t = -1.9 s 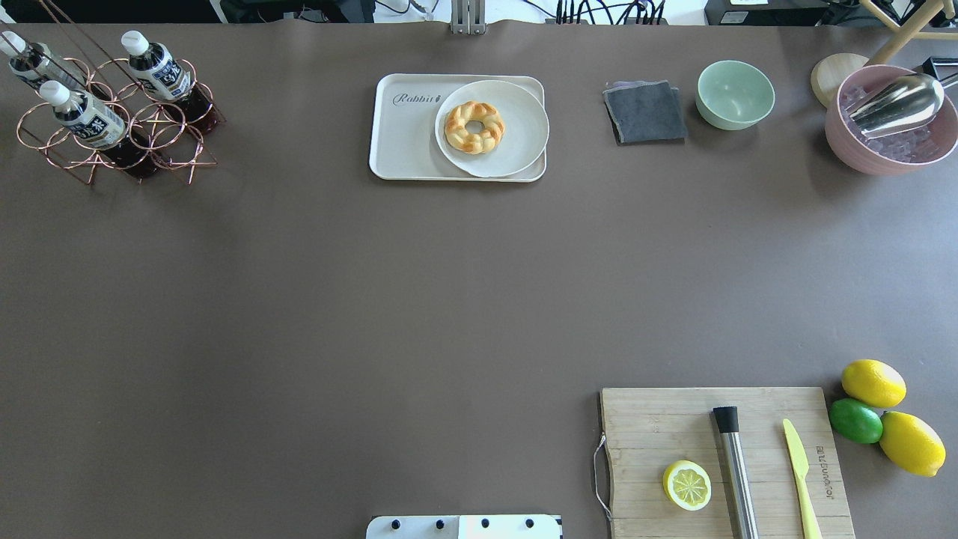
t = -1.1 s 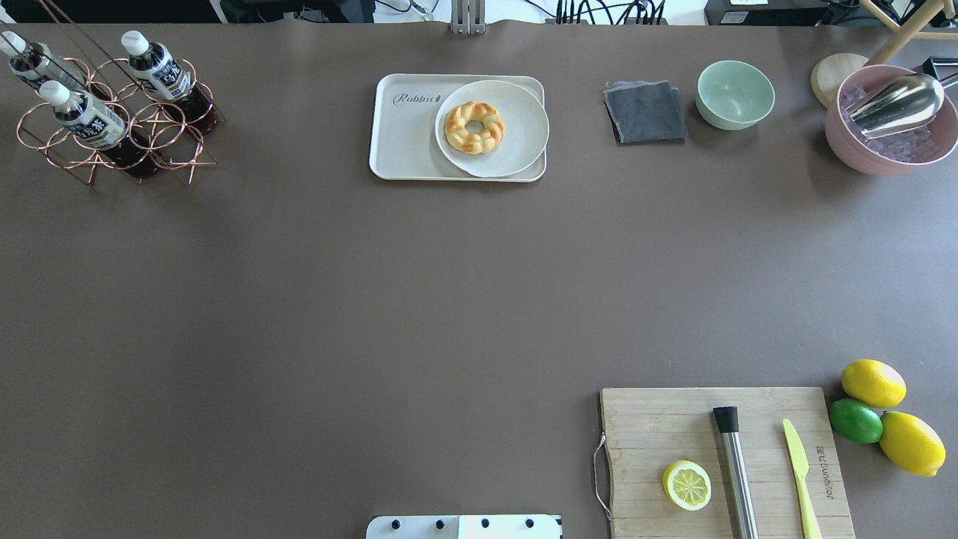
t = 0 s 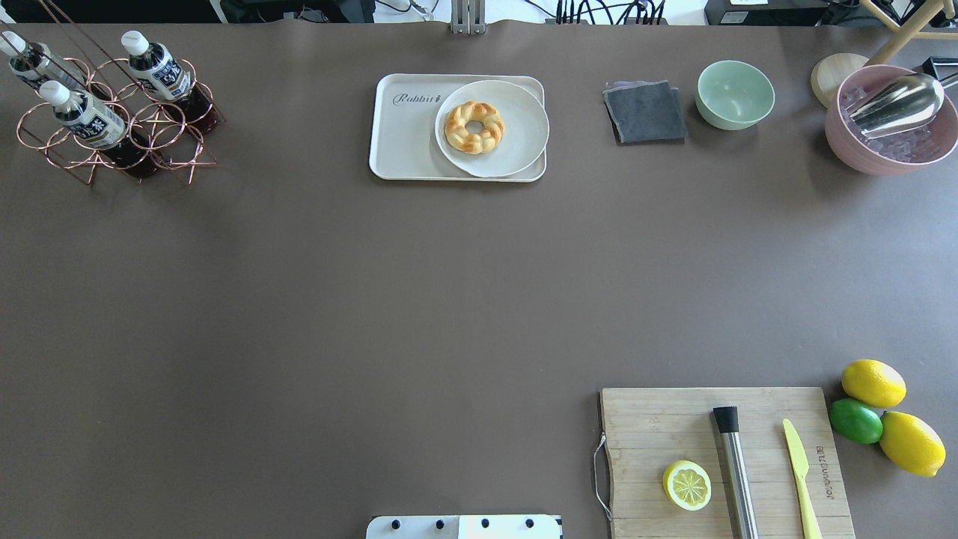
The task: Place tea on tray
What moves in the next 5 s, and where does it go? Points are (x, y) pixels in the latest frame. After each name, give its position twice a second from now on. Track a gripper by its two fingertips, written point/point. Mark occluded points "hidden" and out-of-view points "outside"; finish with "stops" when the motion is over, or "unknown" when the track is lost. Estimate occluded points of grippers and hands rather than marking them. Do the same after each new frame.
tea bottle with white cap: (102, 132) (102, 132) (102, 132) (102, 132) (102, 132) (102, 132) (99, 129) (84, 104) (67, 55) (130, 58) (246, 119)
robot's left gripper: outside outside outside/(2, 145) (17, 135)/(67, 146) (39, 131)/(81, 140) (40, 120)/(81, 130) (45, 118)/(74, 125) (34, 97)/(55, 101) outside outside (185, 85)/(211, 79)

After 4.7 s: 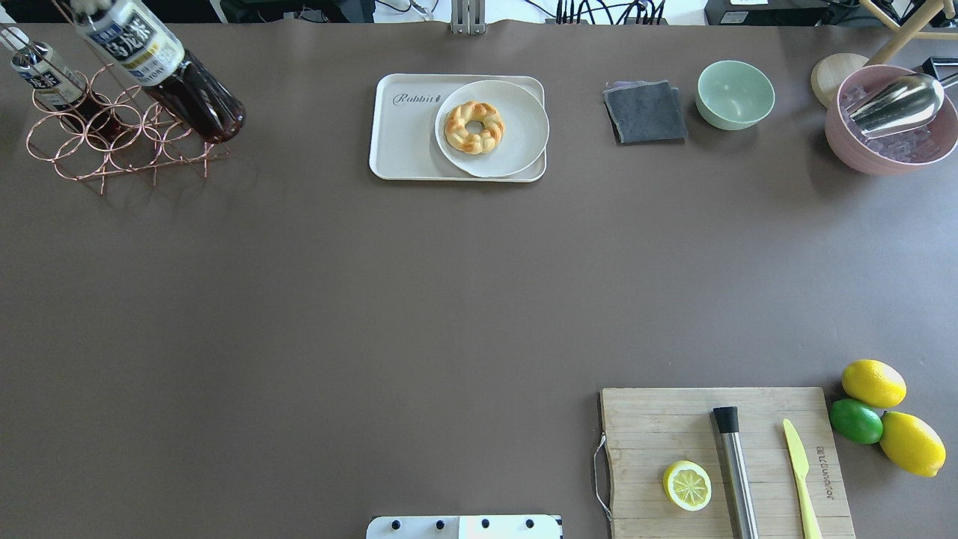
tea bottle with white cap: (160, 66) (289, 145) (406, 220) (441, 261) (463, 286) (469, 293) stops
robot's left gripper: (66, 20)/(92, 15) (252, 120)/(279, 116) (377, 205)/(403, 204) (427, 254)/(452, 255) (438, 277)/(463, 277) (441, 287)/(466, 287) (427, 288)/(476, 287) (348, 239)/(420, 235) (199, 168)/(270, 183) (91, 139)/(157, 161) (71, 138)/(136, 160)
robot's right gripper: outside outside outside outside outside outside outside outside (815, 172)/(876, 176) (575, 230)/(643, 238) (448, 259)/(520, 266)

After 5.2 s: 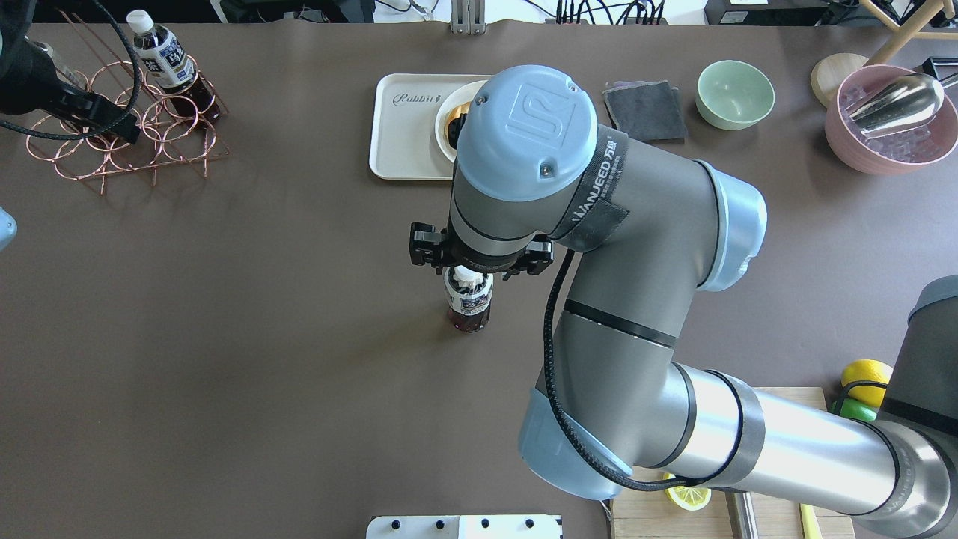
tea bottle with white cap: (469, 293) (469, 293) hidden hidden hidden hidden (395, 93) (395, 103) stops
robot's left gripper: (70, 139)/(134, 160) (63, 147)/(127, 168) (60, 152)/(123, 172) (47, 159)/(109, 179) outside outside outside outside outside outside outside
robot's right gripper: (437, 268)/(503, 273) (440, 270)/(492, 271) (450, 272)/(480, 272) (437, 224)/(463, 224) (377, 110)/(403, 110) (362, 38)/(386, 38) (371, 55)/(393, 55) (369, 65)/(391, 65) (359, 62)/(395, 62) (357, 48)/(424, 51) (511, 70)/(577, 68)

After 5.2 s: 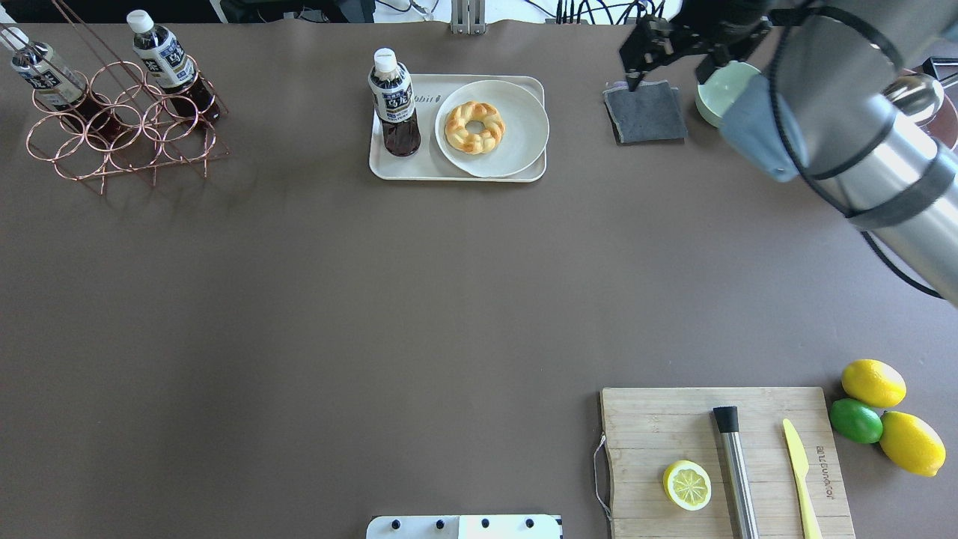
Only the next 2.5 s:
robot's right gripper: (614, 86)/(677, 80) (857, 122)/(915, 106) outside outside stops

